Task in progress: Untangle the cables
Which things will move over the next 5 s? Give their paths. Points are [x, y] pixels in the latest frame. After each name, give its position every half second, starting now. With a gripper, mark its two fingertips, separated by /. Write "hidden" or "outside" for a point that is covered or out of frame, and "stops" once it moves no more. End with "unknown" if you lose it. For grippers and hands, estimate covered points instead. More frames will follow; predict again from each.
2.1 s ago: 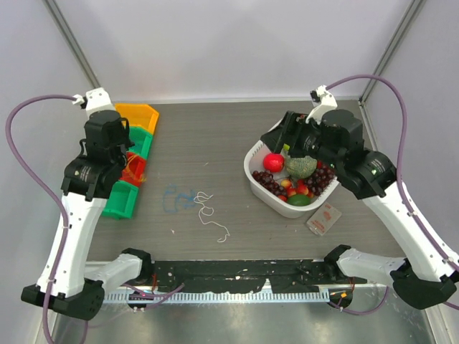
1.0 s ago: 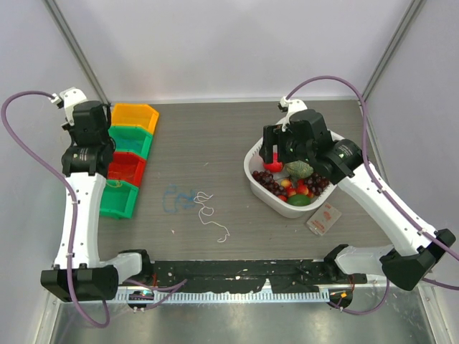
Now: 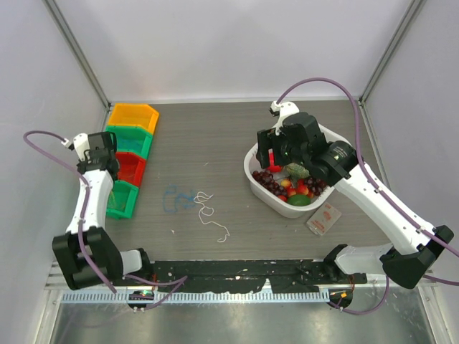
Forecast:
blue cable: [179, 199] [179, 199] [179, 199] [179, 199] [179, 199] [179, 200] [180, 200] [174, 188] [158, 160] [136, 139] [108, 96]
white cable: [210, 215] [210, 215] [210, 215] [210, 215] [211, 215] [212, 218] [212, 218] [214, 205] [225, 177] [246, 176] [269, 188]
robot's left gripper: [98, 178]/[98, 178] [109, 196]/[109, 196] [95, 202]/[111, 181] [135, 191]/[155, 176] [180, 197]/[192, 189] [178, 199]/[188, 191] [182, 197]/[184, 196] [175, 189]/[175, 189] [139, 141]/[139, 141] [126, 124]/[126, 124] [96, 94]/[96, 94]
robot's right gripper: [258, 156]/[279, 149] [258, 158]/[279, 151] [251, 163]/[271, 157] [215, 194]/[232, 185] [215, 222]/[227, 214] [217, 225]/[220, 222] [219, 233]/[228, 225] [234, 220]/[235, 220] [274, 197]/[274, 197] [297, 190]/[297, 190] [298, 197]/[298, 197]

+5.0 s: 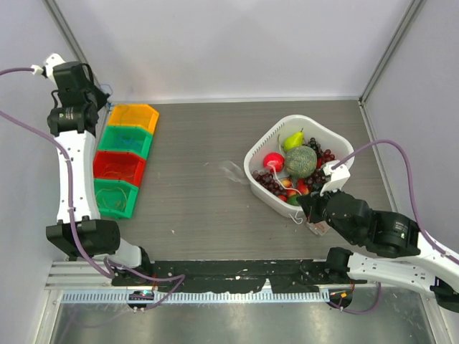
blue cable: [107, 97] [115, 84] [114, 90] [119, 103] [122, 123] [123, 142] [123, 146] hidden [123, 146] [123, 146] hidden
white cable: [267, 186] [289, 210] [253, 184] [240, 167] [238, 173] [236, 175] [232, 181] [231, 178] [228, 182] [228, 187] [216, 166]
robot's left gripper: [99, 96]/[99, 96] [100, 79]/[100, 79] [97, 80]/[97, 80] [104, 97]/[104, 97] [107, 113]/[107, 113] [104, 136]/[108, 131] [113, 140]/[125, 126] [201, 142]/[211, 141] [222, 157]/[226, 157] [220, 168]/[223, 169] [216, 157]/[216, 157]
robot's right gripper: [298, 197]/[298, 197] [285, 195]/[285, 195] [258, 180]/[258, 180] [243, 167]/[243, 167] [240, 168]/[240, 168] [239, 168]/[239, 168] [236, 170]/[236, 170] [230, 166]/[230, 166] [228, 168]/[228, 168] [227, 168]/[227, 168] [225, 164]/[237, 157]

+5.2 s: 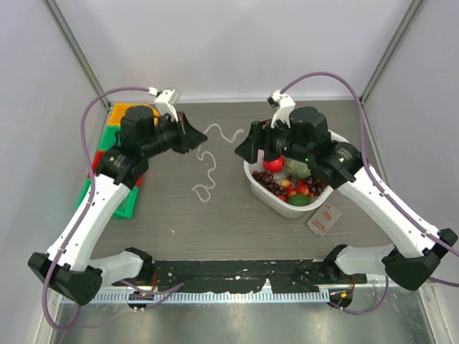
white cable: [212, 159] [169, 111] [136, 88] [128, 89] [132, 108] [134, 116] [133, 118] [132, 120] stops
robot's left gripper: [206, 136]/[206, 136] [149, 83]/[149, 83] [121, 72]/[121, 72] [113, 70]/[113, 70] [124, 109]/[124, 109] [119, 109]/[119, 109] [124, 122]/[124, 122] [119, 119]/[119, 119] [120, 120]/[120, 120] [121, 126]/[126, 117] [101, 122]/[114, 108]
robot's right gripper: [237, 150]/[255, 144] [262, 139]/[285, 135] [270, 129]/[293, 128] [274, 120]/[297, 120] [275, 119]/[297, 120] [274, 119]/[296, 120] [274, 120]/[296, 121] [275, 120]/[297, 121] [276, 120]/[297, 121] [277, 119]/[298, 120] [275, 127]/[296, 128]

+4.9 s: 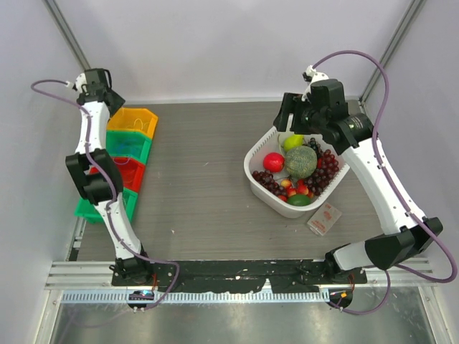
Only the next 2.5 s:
robot's left gripper: [109, 118]/[119, 107] [105, 162]/[120, 145] [119, 160]/[126, 150] [119, 143]/[120, 143] [116, 144]/[123, 136] [156, 137]/[170, 128]
robot's right gripper: [276, 123]/[297, 124] [269, 139]/[289, 138] [268, 141]/[288, 139] [266, 139]/[286, 138] [263, 137]/[284, 136] [285, 135]/[309, 137]

